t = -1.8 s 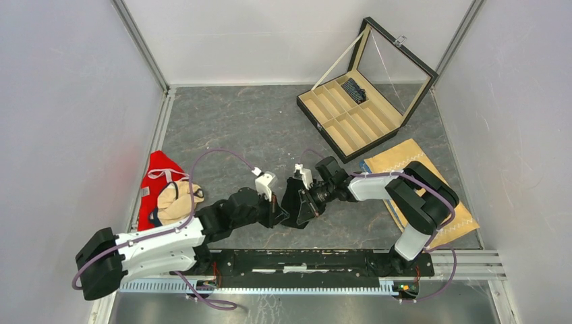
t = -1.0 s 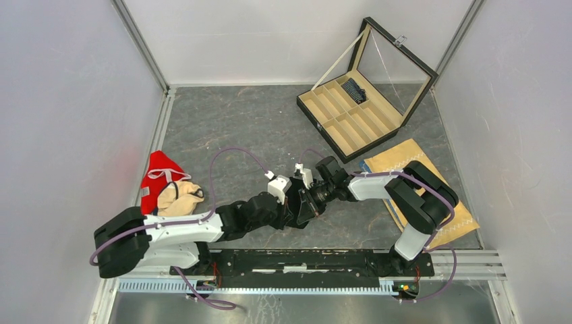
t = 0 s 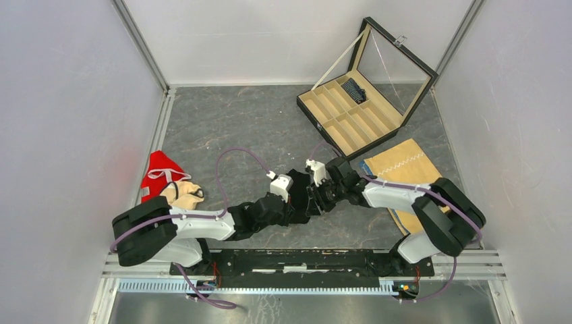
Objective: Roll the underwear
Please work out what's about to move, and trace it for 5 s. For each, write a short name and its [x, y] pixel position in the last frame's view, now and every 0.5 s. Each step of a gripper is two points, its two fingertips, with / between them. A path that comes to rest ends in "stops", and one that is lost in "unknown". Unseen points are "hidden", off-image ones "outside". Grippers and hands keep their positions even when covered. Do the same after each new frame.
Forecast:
robot's right gripper: [307, 213]/[310, 210] [303, 203]/[303, 203] [304, 208]/[304, 208] [305, 208]/[305, 208] [305, 207]/[305, 207] [305, 194]/[317, 180] [301, 214]/[308, 194] [304, 228]/[304, 210] [301, 225]/[300, 209] [301, 217]/[301, 217] [299, 226]/[299, 226]

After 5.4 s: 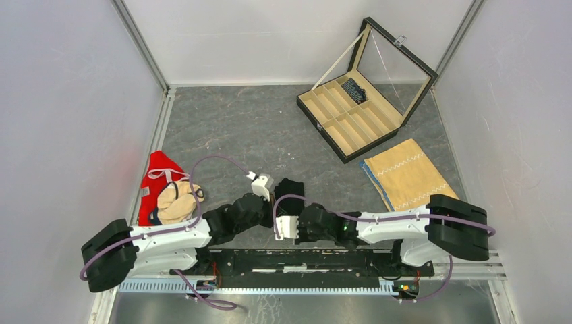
robot's left gripper: [286, 213]/[286, 213] [282, 218]/[282, 218] [281, 221]/[281, 221] [283, 207]/[283, 207] [283, 209]/[283, 209] [282, 214]/[282, 214] [284, 206]/[284, 206] [281, 204]/[281, 204] [284, 203]/[284, 203] [290, 200]/[290, 200] [285, 198]/[285, 198]
robot's right gripper: [294, 229]/[294, 229] [292, 233]/[292, 233] [291, 232]/[291, 232] [289, 226]/[289, 226] [287, 217]/[287, 217] [291, 212]/[291, 212] [294, 208]/[294, 208] [295, 206]/[295, 206] [296, 205]/[296, 205] [297, 204]/[297, 204] [297, 201]/[299, 200]

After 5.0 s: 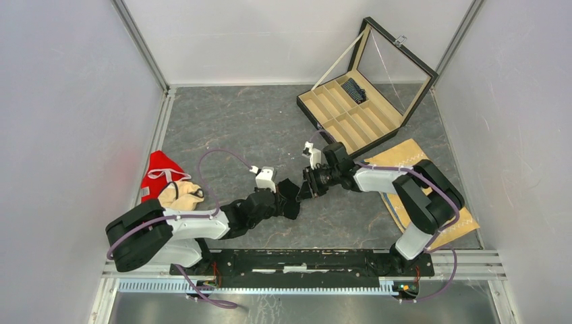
robot's left gripper: [285, 199]/[285, 199] [285, 199]/[285, 199] [284, 199]/[284, 199] [280, 201]/[280, 201] [282, 199]/[282, 199] [282, 199]/[282, 199] [284, 198]/[284, 198] [283, 199]/[283, 199] [282, 199]/[282, 199] [281, 199]/[281, 199] [264, 192]/[264, 192]
robot's right gripper: [297, 198]/[300, 197] [288, 186]/[288, 186] [291, 189]/[291, 189] [291, 188]/[291, 188] [296, 184]/[297, 183] [300, 195]/[309, 181] [290, 215]/[294, 197] [281, 216]/[283, 199] [284, 215]/[286, 201] [286, 208]/[286, 208] [287, 214]/[287, 214]

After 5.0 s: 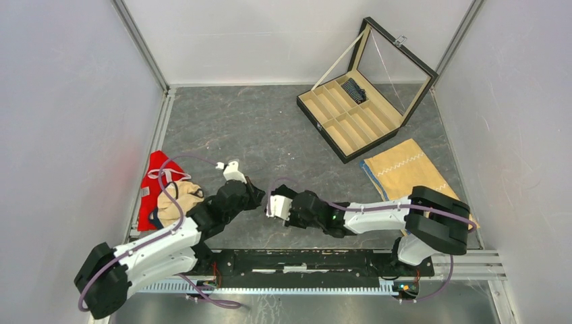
robot's left gripper: [263, 192]/[263, 192] [267, 199]/[267, 199] [276, 203]/[276, 203] [282, 200]/[282, 200] [284, 196]/[284, 196] [283, 195]/[283, 195] [283, 197]/[283, 197] [287, 192]/[287, 192] stops
robot's right gripper: [287, 214]/[287, 214] [287, 215]/[287, 215] [289, 211]/[289, 211] [291, 208]/[291, 208] [292, 206]/[292, 206] [292, 206]/[292, 206] [291, 203]/[291, 203] [292, 200]/[293, 200] [294, 192]/[302, 187] [289, 190]/[297, 178] [288, 195]/[293, 182]

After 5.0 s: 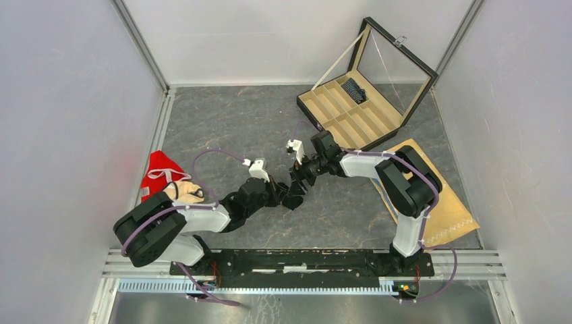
black underwear: [290, 196] [290, 196] [288, 197] [292, 193] [312, 143] [357, 104] [365, 106] [372, 111] [376, 114] stops
robot's left gripper: [286, 191]/[286, 191] [286, 191]/[286, 191] [284, 191]/[284, 191] [263, 178]/[270, 177] [256, 190]/[266, 189] [250, 196]/[265, 194] [248, 193]/[264, 190] stops
robot's right gripper: [288, 195]/[292, 182] [288, 196]/[290, 191] [289, 194]/[289, 194] [297, 190]/[297, 190] [317, 141]/[317, 141] [363, 103]/[363, 103] [374, 108]/[374, 108] [381, 106]/[381, 106] [380, 115]/[380, 115] [376, 118]/[385, 109] [378, 97]/[391, 87]

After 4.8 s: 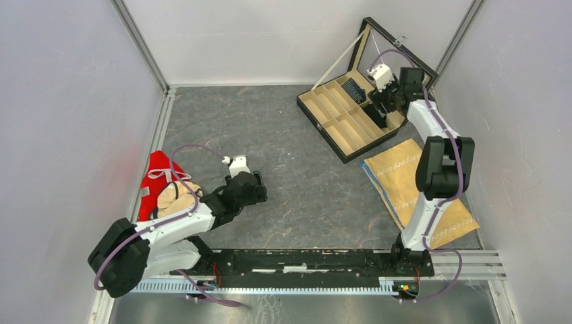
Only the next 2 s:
robot's left gripper: [248, 191]/[265, 189] [246, 186]/[267, 182] [230, 177]/[253, 171] [206, 173]/[231, 166] [201, 173]/[226, 166]
robot's right gripper: [378, 107]/[389, 97] [364, 93]/[379, 87] [342, 145]/[363, 133] [365, 167]/[391, 156] [369, 172]/[395, 162]

